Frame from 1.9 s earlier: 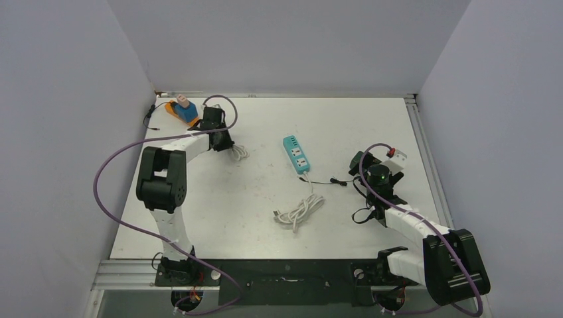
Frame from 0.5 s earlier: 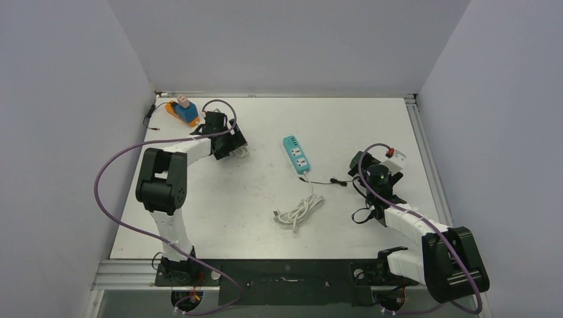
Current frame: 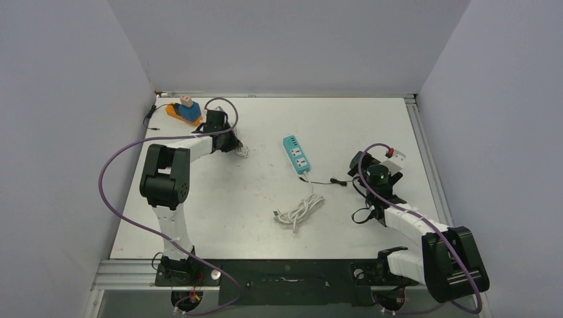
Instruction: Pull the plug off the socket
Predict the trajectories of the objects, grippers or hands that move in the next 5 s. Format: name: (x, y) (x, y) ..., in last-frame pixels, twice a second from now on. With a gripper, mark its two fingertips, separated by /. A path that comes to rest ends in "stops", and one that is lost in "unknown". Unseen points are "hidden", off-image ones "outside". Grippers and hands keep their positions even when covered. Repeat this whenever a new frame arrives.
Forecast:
orange power strip: (185, 115) (219, 128) (256, 146) (272, 154) (273, 155) (274, 156) (274, 156) (275, 157) (280, 160) (283, 161) (285, 161)
blue cube adapter: (189, 112) (224, 125) (262, 146) hidden (279, 159) (279, 159) (279, 159) (279, 159) (284, 163) (286, 164) hidden
small pink plug: (186, 101) (223, 115) (262, 137) (278, 148) (279, 149) hidden hidden hidden hidden hidden hidden
black adapter plug with thin cord: (177, 107) (213, 120) (251, 137) (268, 146) (268, 147) hidden hidden hidden hidden hidden hidden
teal power strip: (296, 154) (296, 154) (299, 162) (300, 168) (301, 170) (301, 170) (301, 170) (301, 170) hidden (304, 178) (305, 178)
large coiled white cable: (299, 212) (299, 212) (301, 221) (302, 228) (302, 228) (302, 228) (302, 228) (302, 228) (305, 237) stops
small white cable bundle: (240, 148) (267, 171) (291, 200) (300, 215) (299, 216) (299, 216) (299, 217) (299, 218) (302, 229) stops
robot's left gripper: (239, 146)/(240, 145) (262, 164)/(265, 163) (291, 208)/(293, 209) (288, 213)/(299, 221) (259, 152)/(282, 156) (246, 154)/(262, 148) (252, 157)/(265, 150) (256, 156)/(265, 151) (267, 163)/(275, 157) (274, 167)/(281, 162) (279, 164)/(283, 161)
robot's right gripper: (356, 164)/(378, 177) (356, 164)/(378, 177) (356, 164)/(378, 177) (357, 163)/(379, 175) (324, 157)/(347, 158) (272, 145)/(294, 139) (267, 155)/(284, 149) (274, 153)/(282, 150) (282, 164)/(289, 161) stops

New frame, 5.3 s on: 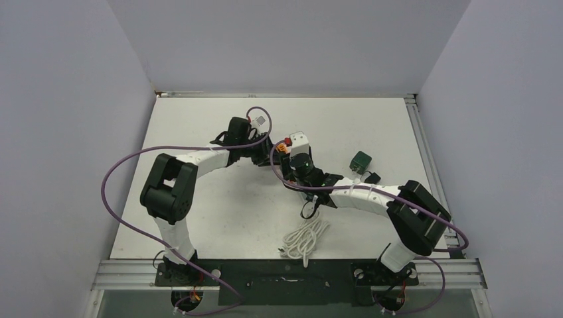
robot's right gripper: (285, 165)/(297, 161) (287, 163)/(300, 160) (290, 162)/(298, 160) (293, 158)/(301, 157) (293, 159)/(301, 157) (292, 162)/(300, 160) (295, 159)/(302, 158) (295, 159)/(303, 158) (293, 162)/(301, 161) (293, 163)/(301, 161) (297, 159)/(305, 158)

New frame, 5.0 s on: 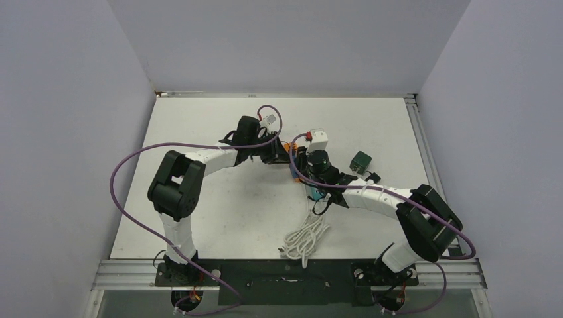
robot's left gripper: (290, 162)/(292, 161) (290, 162)/(292, 161) (290, 164)/(292, 163) (290, 164)/(292, 163) (291, 163)/(294, 162) (292, 166)/(294, 165) (292, 166)/(294, 165) (290, 165)/(295, 163) (277, 175)/(288, 168) (285, 173)/(295, 165) (286, 175)/(295, 166)

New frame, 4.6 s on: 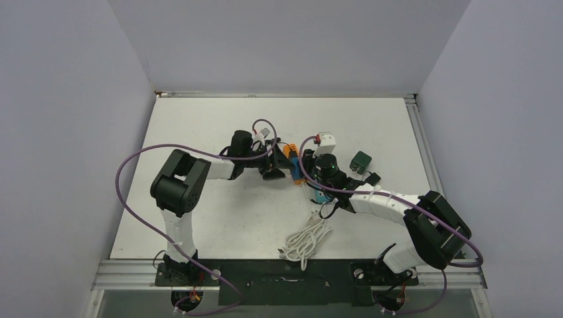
robot's right gripper: (299, 162)/(306, 161) (296, 164)/(303, 163) (295, 164)/(303, 163) (296, 164)/(303, 163) (294, 167)/(302, 165) (294, 167)/(302, 165) (296, 164)/(303, 163) (295, 164)/(302, 164) (294, 167)/(301, 166) (285, 166)/(293, 164) (315, 147)/(323, 147)

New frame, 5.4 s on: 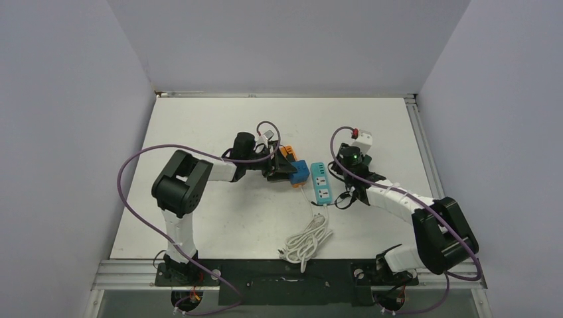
black adapter plug with thin cord: (290, 157) (289, 157) (289, 157) (289, 157) hidden hidden hidden hidden (289, 154) (291, 148) (340, 131)
robot's left gripper: (290, 176)/(296, 171) (282, 176)/(295, 169) (273, 169)/(286, 161) (253, 153)/(267, 145) (248, 153)/(263, 145) (248, 154)/(263, 146) (248, 154)/(263, 146) (256, 154)/(268, 144) (262, 161)/(275, 152) (254, 156)/(268, 148) (247, 147)/(263, 141)
robot's right gripper: (337, 159)/(345, 161) (336, 170)/(346, 173) (327, 165)/(351, 170) (291, 154)/(315, 149) (276, 159)/(293, 151) (282, 165)/(295, 157) (283, 160)/(290, 157) (286, 158)/(293, 155) (286, 156)/(292, 153) (285, 152)/(291, 149) (331, 131)/(340, 130)

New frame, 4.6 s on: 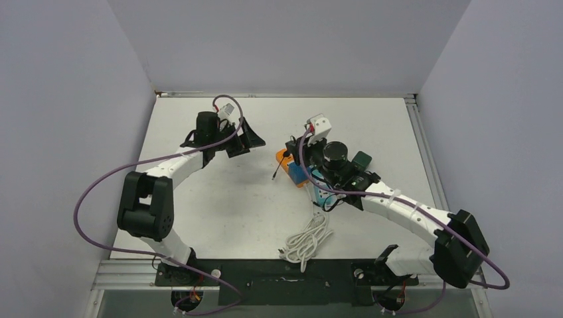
black adapter plug with thin cord: (291, 147) (358, 125) (371, 141) (376, 160) (381, 176) stops
robot's left gripper: (250, 150)/(265, 142) (247, 147)/(263, 141) (248, 148)/(263, 141) (250, 149)/(265, 143) (251, 150)/(266, 143) (252, 150)/(267, 144) (252, 150)/(267, 144) (253, 152)/(268, 145) (253, 152)/(268, 145) (256, 154)/(270, 147) (270, 165)/(283, 157)
robot's right gripper: (290, 145)/(298, 141) (356, 131)/(365, 133) (357, 166)/(365, 168) (347, 183)/(355, 185) (342, 181)/(359, 186) (330, 166)/(355, 167) (285, 172)/(306, 158) (286, 171)/(307, 158) (290, 172)/(305, 163) (290, 173)/(304, 166) (287, 175)/(301, 168)

